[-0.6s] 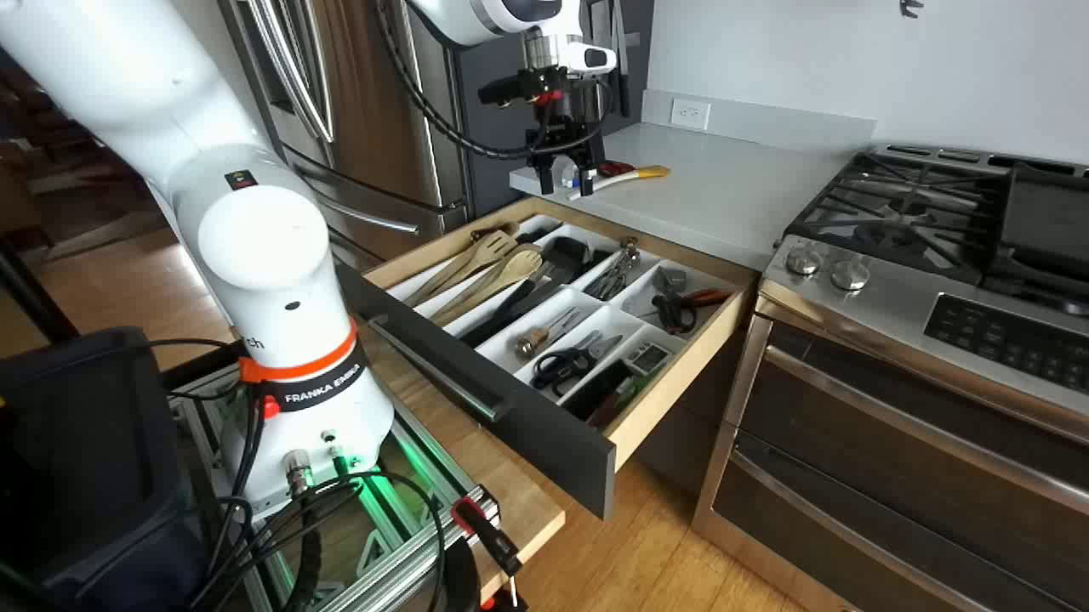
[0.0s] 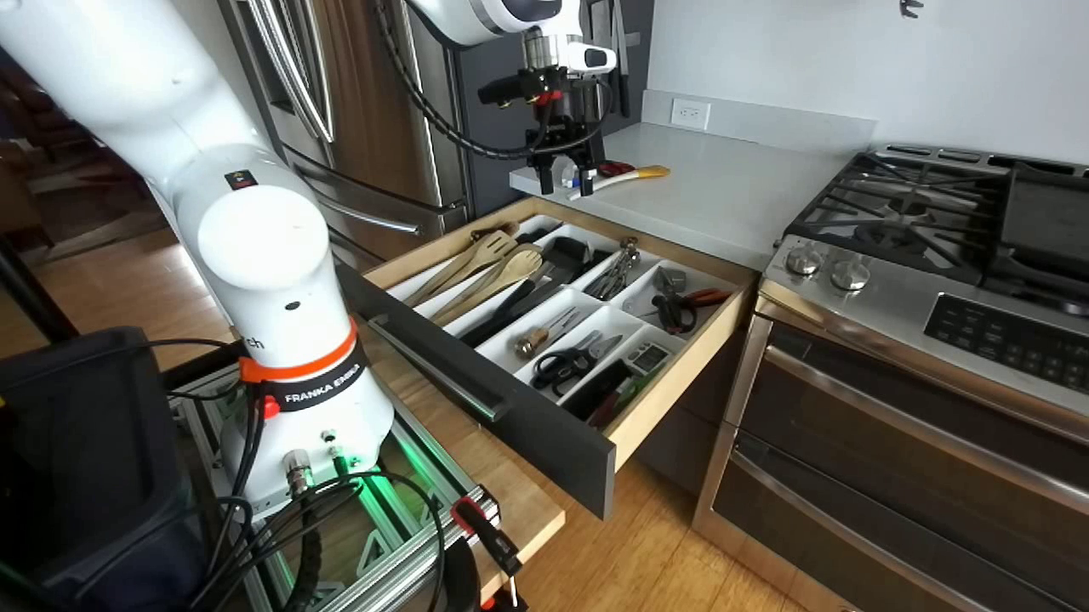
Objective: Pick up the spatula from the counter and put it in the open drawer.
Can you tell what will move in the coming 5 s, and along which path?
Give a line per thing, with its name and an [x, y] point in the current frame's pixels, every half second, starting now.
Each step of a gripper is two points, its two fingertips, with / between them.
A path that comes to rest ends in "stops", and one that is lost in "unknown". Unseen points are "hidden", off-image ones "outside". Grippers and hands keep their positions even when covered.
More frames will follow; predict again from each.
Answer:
gripper: [588, 196]/[551, 195] [588, 196]/[551, 195] [559, 176]/[528, 171] [573, 152]/[549, 140] [598, 157]/[576, 144] [603, 164]/[582, 150] [609, 181]/[589, 168] [610, 185]/[591, 174] [609, 190]/[599, 184] [610, 185]/[606, 182] [617, 169]/[613, 166]

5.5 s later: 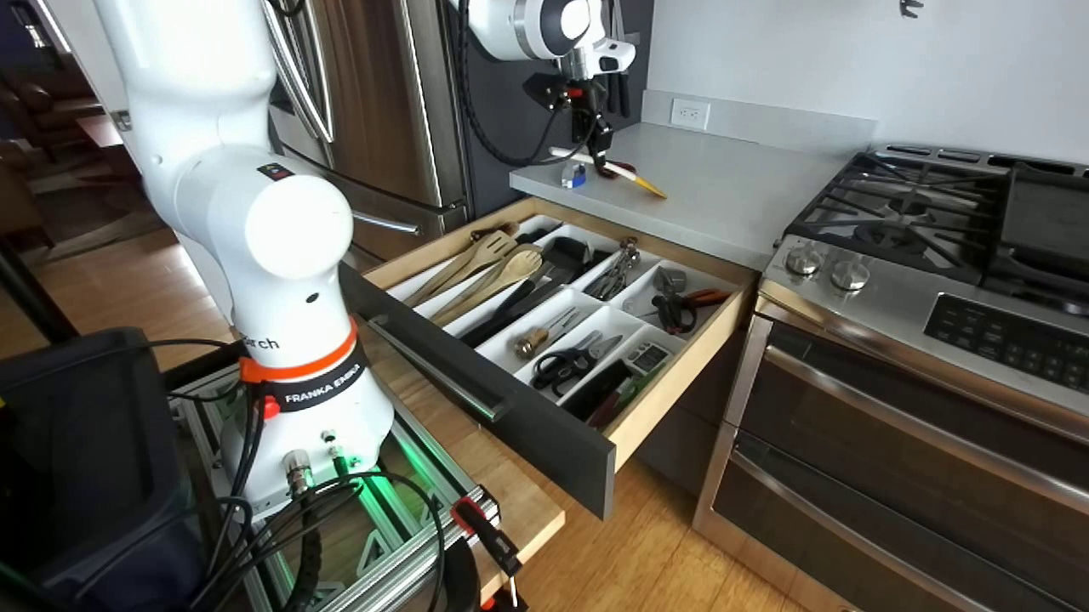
yellow spatula with white handle: [613, 168] [570, 192] [521, 219] [510, 242] [500, 265] [499, 274] [490, 276] stops
gripper: [601, 166]/[597, 163] [551, 191]/[548, 187] [511, 209]/[509, 205] [490, 222]/[488, 218] [477, 267]/[476, 263] [474, 278]/[472, 275] [463, 288]/[460, 285] [463, 288]/[458, 286] [472, 288]/[466, 287] [484, 278]/[466, 274] [488, 232]/[463, 223]

